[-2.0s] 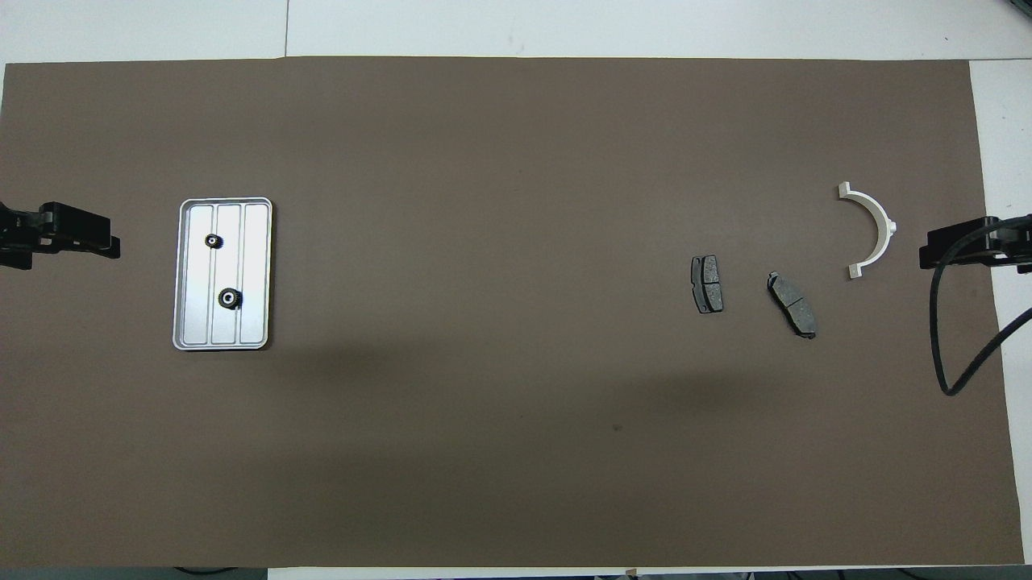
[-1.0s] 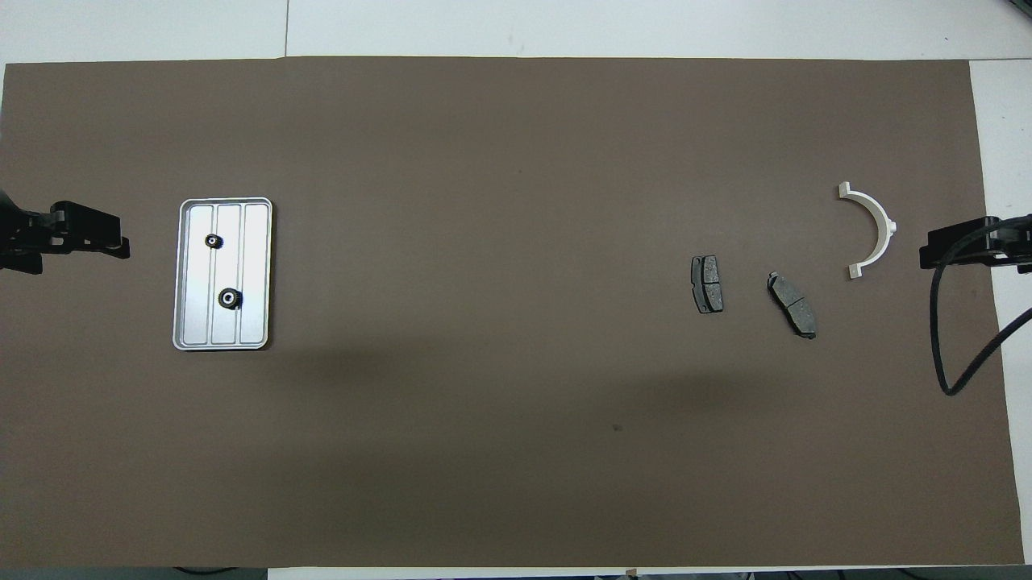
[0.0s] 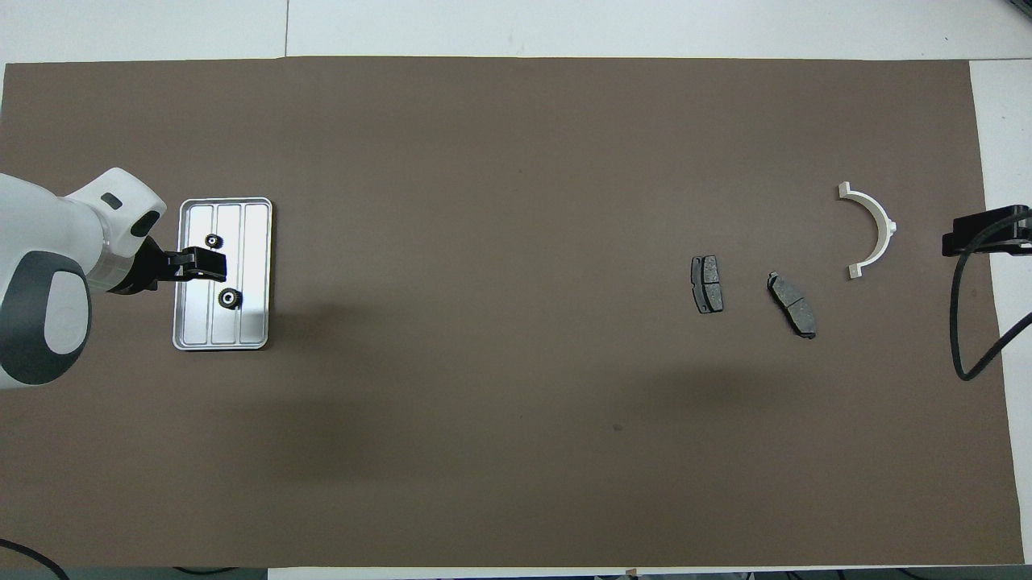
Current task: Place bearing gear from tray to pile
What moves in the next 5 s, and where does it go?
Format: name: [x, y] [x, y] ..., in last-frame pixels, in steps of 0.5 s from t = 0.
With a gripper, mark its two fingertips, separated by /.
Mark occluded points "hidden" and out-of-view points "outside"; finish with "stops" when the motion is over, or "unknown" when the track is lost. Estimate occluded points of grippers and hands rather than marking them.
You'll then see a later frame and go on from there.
larger black bearing gear: [229, 298] [229, 298] [229, 298] [229, 298] [229, 298] [229, 298] [252, 284] [281, 266] hidden hidden hidden
robot's left gripper: [217, 272]/[153, 280] [234, 283]/[184, 290] [245, 291]/[198, 298] [243, 293]/[208, 298] [241, 293]/[212, 298] [238, 294]/[217, 297] [237, 277]/[216, 281] [368, 263]/[347, 274] [521, 285]/[502, 297] [503, 265]/[485, 276] [508, 261]/[491, 273]
robot's right gripper: outside/[951, 245] outside/[952, 242] outside/[951, 243] outside/[944, 245] outside/[947, 245] outside/[947, 245] outside/[944, 242] [1011, 211]/[927, 202] [947, 167]/[875, 160] [920, 147]/[852, 141] [912, 149]/[845, 143]

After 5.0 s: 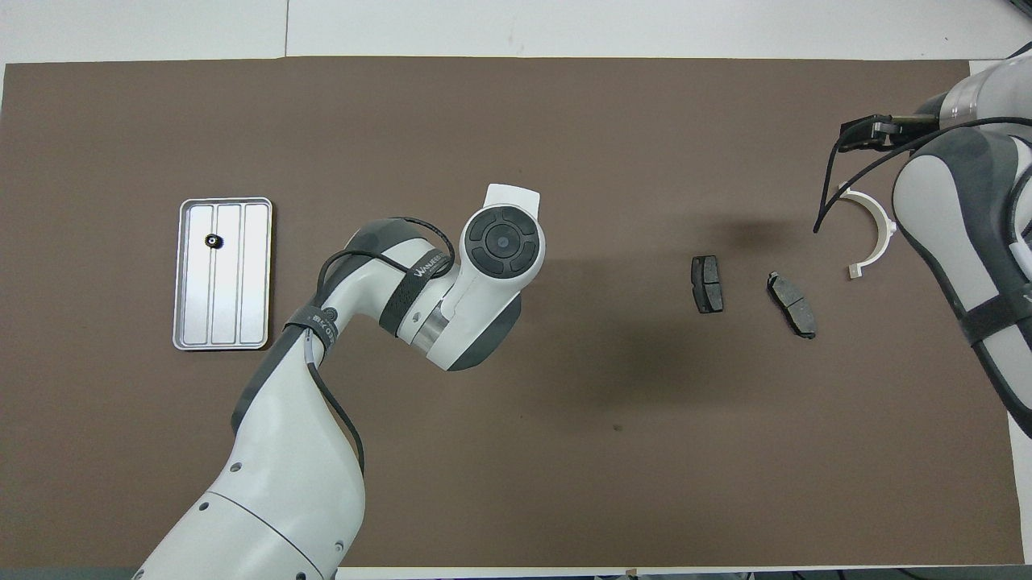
robot's left gripper: [508, 261]/[491, 273] [506, 266]/[487, 279] [496, 245]/[451, 275] [388, 216]/[330, 237] [235, 220]/[171, 227] [220, 226]/[163, 232] [227, 238]/[188, 242] [226, 240]/[189, 244] [228, 241]/[198, 245] [223, 240]/[193, 244] [220, 239]/[201, 242]
robot's right gripper: [912, 149]/[845, 143] [908, 153]/[842, 148] [871, 160]/[805, 159] [746, 189]/[681, 183] [655, 234]/[590, 215] [623, 247]/[559, 229] [611, 253]/[548, 252] [572, 273]/[513, 266] [555, 258]/[498, 243] [545, 253]/[490, 234] [525, 269]/[470, 249]

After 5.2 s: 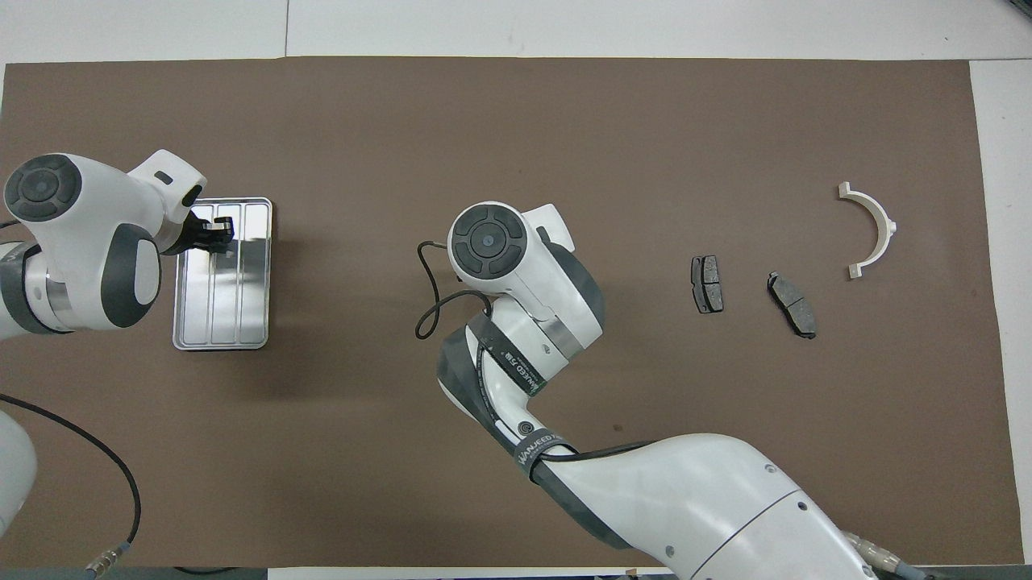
smaller black bearing gear: [213, 242] [214, 241] [225, 240] [240, 236] [236, 227] [249, 226] [275, 223] hidden hidden hidden hidden
robot's left gripper: [218, 239]/[204, 241] [225, 239]/[211, 243] [235, 235]/[221, 242] [258, 224]/[244, 233] [244, 219]/[230, 229] [259, 216]/[246, 228] [280, 215]/[267, 226] [356, 213]/[344, 225] [499, 266]/[487, 276] [512, 263]/[500, 272] [506, 263]/[495, 272]
robot's right gripper: [533, 279]/[479, 261] [529, 277]/[476, 260] [527, 279]/[473, 263] [526, 279]/[473, 263] [517, 277]/[480, 266] [508, 274]/[489, 268] [527, 261]/[508, 256] [621, 189]/[599, 187] [822, 145]/[798, 147] [885, 170]/[861, 172] [828, 189]/[806, 192]

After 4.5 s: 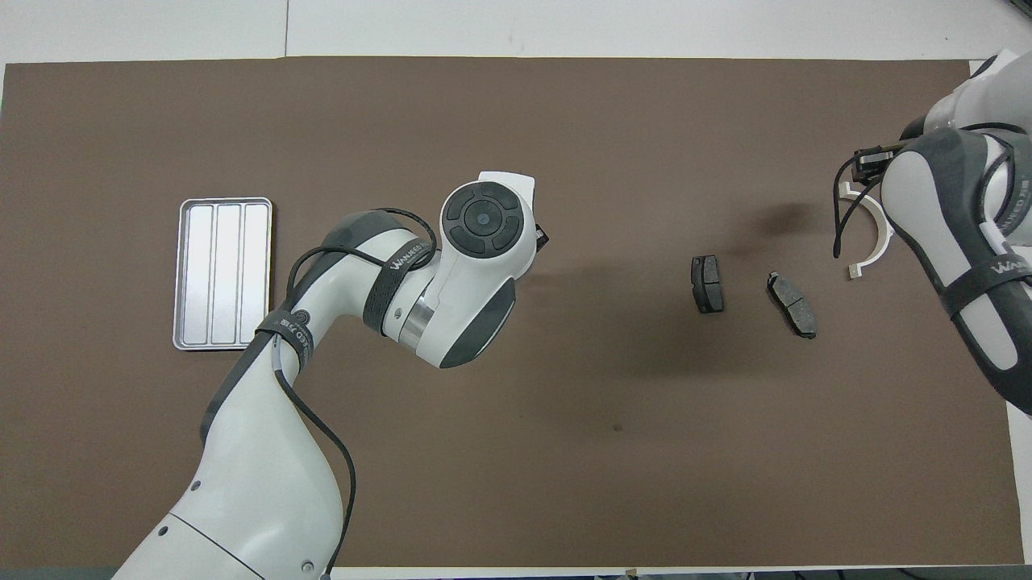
robot's left gripper: [512, 263]/[500, 272] [506, 264]/[495, 273] [506, 266]/[495, 274] [505, 269]/[494, 277] [506, 270]/[490, 281] [490, 221]/[444, 256] [340, 153]/[293, 200] [211, 164]/[154, 211] [89, 211]/[12, 253] [79, 238]/outside [82, 268]/outside
robot's right gripper: [882, 170]/[859, 173] [828, 191]/[806, 193] [819, 210]/[798, 213] [814, 219]/[793, 222] [809, 220]/[789, 223] [821, 218]/[780, 223] [854, 194]/[796, 201] [880, 179]/[819, 185] [831, 206]/[771, 212] [825, 204]/[762, 212] [864, 209]/[792, 214]

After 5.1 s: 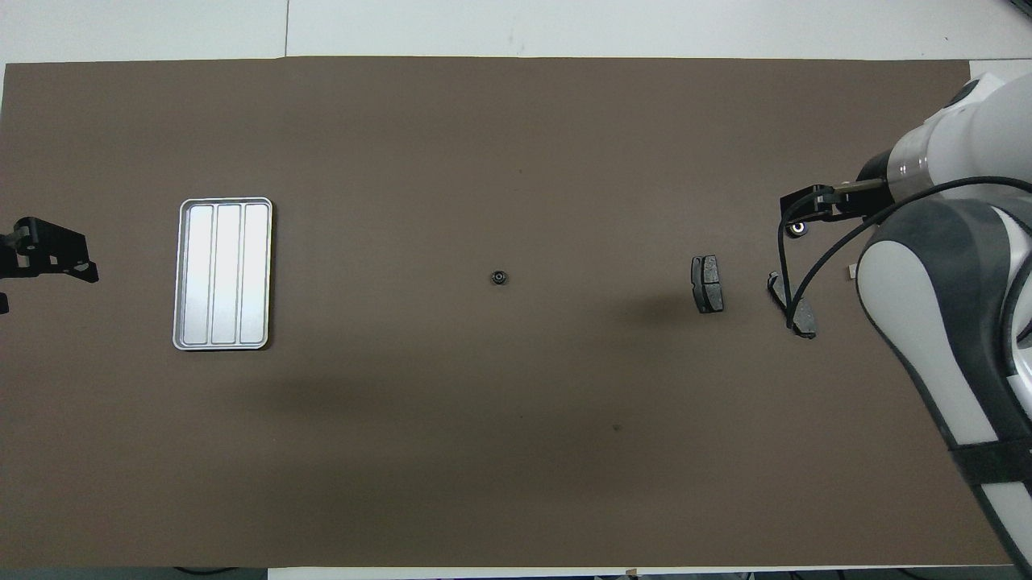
robot's right gripper: [861, 212]/[787, 217] [662, 247]/[594, 258] [556, 264]/[500, 269] [517, 283]/[465, 289] [531, 268]/[485, 272] [525, 270]/[480, 274] [514, 270]/[490, 272] [509, 270]/[495, 271] [527, 239]/[513, 240] [655, 172]/[640, 175] [770, 185]/[755, 188]

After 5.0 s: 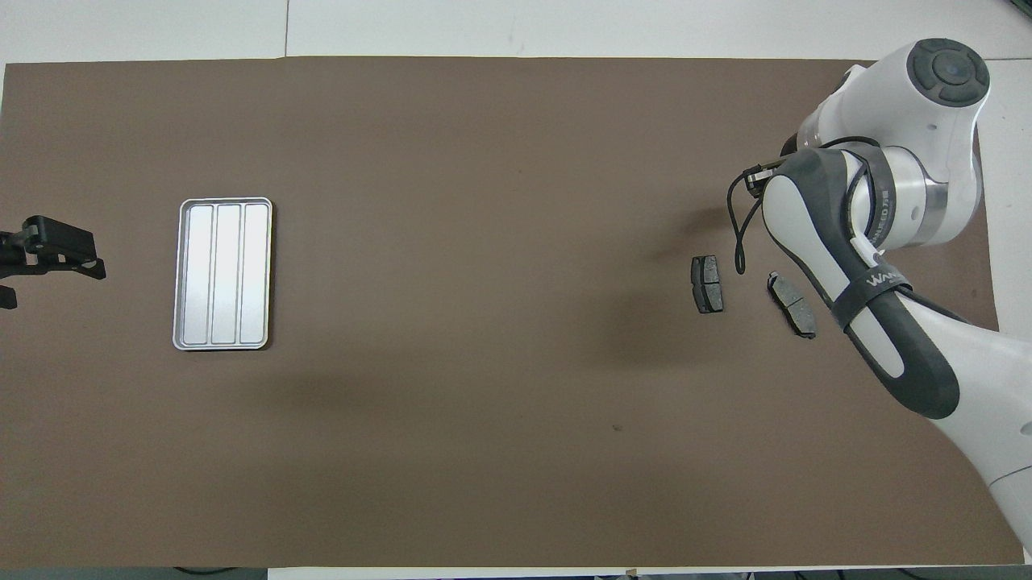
robot's right gripper: [771, 187]/[756, 190] [755, 216]/[741, 219] [760, 221]/[747, 225] [762, 229]/[749, 232] [779, 223]/[739, 234] [799, 203]/[748, 215] [913, 187]/[836, 202] [1030, 251]/[939, 258] outside/[946, 285] stops

